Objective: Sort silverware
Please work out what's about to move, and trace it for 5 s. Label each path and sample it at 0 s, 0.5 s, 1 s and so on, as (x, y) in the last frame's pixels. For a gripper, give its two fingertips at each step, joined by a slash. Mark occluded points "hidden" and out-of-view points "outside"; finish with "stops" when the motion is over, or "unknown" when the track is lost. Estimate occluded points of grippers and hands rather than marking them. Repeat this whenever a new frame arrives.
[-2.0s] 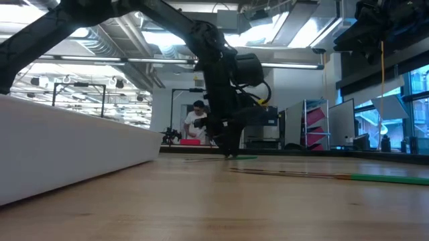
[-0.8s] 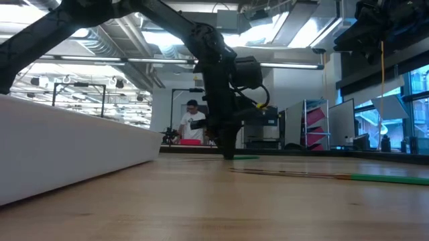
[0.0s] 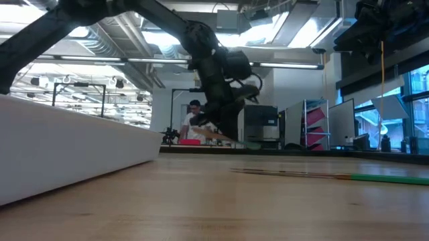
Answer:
gold knife with green handle: (226, 138) (191, 136) (201, 160) (204, 160) (205, 160) (205, 160) (206, 159) (194, 160) (178, 159) stops
robot's left gripper: (234, 142)/(235, 141) (202, 92)/(203, 92) (173, 70)/(174, 70) (196, 120)/(205, 119) (201, 155)/(209, 155) (203, 148)/(209, 147) (200, 150)/(206, 150) (187, 156)/(194, 156) (183, 156)/(190, 157) (176, 164)/(181, 164) (181, 165)/(181, 165)

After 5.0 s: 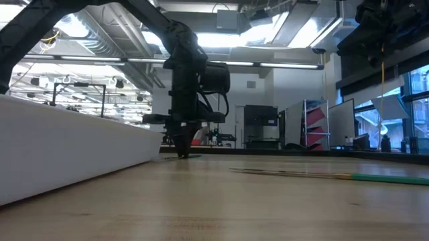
gold knife with green handle: (178, 158) (193, 158) (209, 152) (212, 132) (181, 90) (109, 70) (37, 49) hidden hidden hidden hidden
robot's left gripper: (181, 165)/(181, 165) (198, 156)/(199, 156) (215, 152)/(216, 152) (219, 134)/(220, 134) (192, 97)/(193, 97) (130, 56)/(132, 56) (47, 27)/(50, 27) outside outside outside outside
robot's right gripper: (336, 48)/(336, 54) (336, 48)/(336, 53) (336, 48)/(336, 53) (336, 48)/(336, 53) (336, 48)/(336, 53) (336, 48)/(336, 53) (336, 48)/(336, 53) (336, 48)/(336, 53) (336, 48)/(336, 53) (335, 46)/(335, 52) (320, 25)/(319, 32)

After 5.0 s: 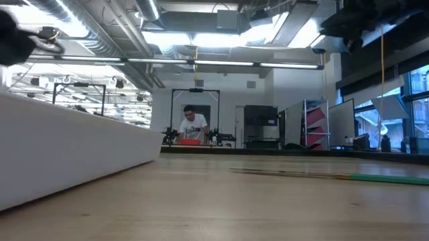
gold knife with green handle: (333, 176) (333, 176) (333, 176) (333, 176) (333, 176) (333, 176) (333, 176) (333, 176) (318, 173) (293, 170) (275, 168)
robot's left gripper: outside outside/(3, 68) (70, 78)/(77, 69) (114, 72)/(120, 62) (129, 72)/(136, 63) (130, 72)/(136, 63) (130, 72)/(136, 63) (130, 72)/(136, 64) (131, 71)/(137, 62) (146, 66)/(153, 57) (176, 48)/(182, 39)
robot's right gripper: (320, 25)/(319, 32) (303, 35)/(302, 42) (319, 54)/(316, 63) (361, 116)/(354, 123) (347, 149)/(341, 152) (353, 162)/(347, 164) (351, 167)/(347, 168) (352, 189)/(349, 188) (334, 183)/(334, 183) (301, 174)/(301, 174) (261, 139)/(261, 139)

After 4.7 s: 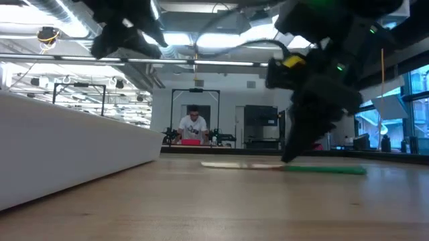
gold knife with green handle: (284, 168) (273, 168) (273, 168) (273, 168) (273, 168) (273, 168) (272, 168) stops
robot's left gripper: (161, 59)/(167, 49) (179, 47)/(184, 38) (235, 35)/(238, 23) (298, 71)/(301, 63) (284, 137)/(285, 134) (277, 158)/(278, 158) (276, 161)/(279, 161) (280, 161)/(282, 161) (278, 162)/(280, 163) (269, 174)/(271, 177) (261, 182)/(262, 183)
robot's right gripper: (287, 164)/(287, 164) (259, 120)/(259, 120) (278, 20)/(278, 20) outside outside outside (353, 14)/(353, 14) (349, 38)/(350, 38) (345, 17)/(345, 18) (348, 31)/(348, 31) (346, 48)/(346, 48)

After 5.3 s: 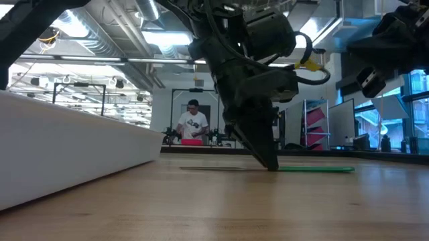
gold knife with green handle: (268, 169) (264, 167) (270, 161) (278, 167) (278, 167) (278, 167) (278, 167) (279, 167) (278, 166) (276, 165) (284, 166)
robot's left gripper: (263, 182)/(263, 182) (271, 171)/(273, 170) (282, 157)/(283, 156) (283, 155)/(283, 155) (295, 154)/(297, 152) (297, 163)/(302, 164) (276, 172)/(282, 175) (272, 178)/(274, 179) (274, 178)/(275, 178) (282, 165)/(284, 164) (286, 146)/(288, 144)
robot's right gripper: (346, 48)/(346, 49) (346, 49)/(346, 50) (346, 50)/(346, 50) (347, 57)/(347, 57) (347, 57)/(347, 57) (359, 62)/(359, 62) (360, 63)/(359, 64) (360, 63)/(359, 64) (360, 64)/(359, 64) (360, 65)/(359, 65) (360, 68)/(360, 69)

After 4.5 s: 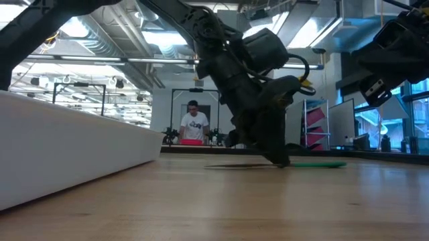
gold knife with green handle: (276, 165) (284, 166) (286, 167) (286, 167) (282, 166) (280, 166) (278, 165) (273, 163) (269, 157) (267, 145) (265, 141)
robot's left gripper: (282, 165)/(284, 164) (286, 146)/(288, 144) (289, 146)/(295, 143) (294, 150)/(301, 149) (289, 167)/(296, 168) (279, 174)/(281, 174) (282, 171)/(283, 171) (279, 161)/(281, 161) (278, 155)/(280, 154) (276, 144)/(278, 143) (274, 141)/(276, 140)
robot's right gripper: (360, 65)/(359, 65) (360, 68)/(360, 69) (360, 68)/(360, 69) (360, 68)/(360, 69) (359, 69)/(359, 69) (359, 69)/(358, 70) (359, 69)/(358, 70) (359, 71)/(359, 71) (360, 74)/(359, 75) stops

